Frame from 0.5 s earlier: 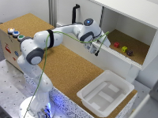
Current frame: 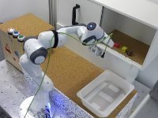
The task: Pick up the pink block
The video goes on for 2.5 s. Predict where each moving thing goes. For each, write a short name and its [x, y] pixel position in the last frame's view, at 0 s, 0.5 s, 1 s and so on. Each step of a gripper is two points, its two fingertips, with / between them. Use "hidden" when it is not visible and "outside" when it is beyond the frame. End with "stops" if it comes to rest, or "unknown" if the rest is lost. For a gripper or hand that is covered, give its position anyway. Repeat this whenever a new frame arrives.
gripper: [110, 44]/[103, 40] [113, 45]/[106, 41] [116, 45]/[109, 41] [118, 44]/[111, 40] [117, 43]/[110, 39] [118, 44]/[111, 40]

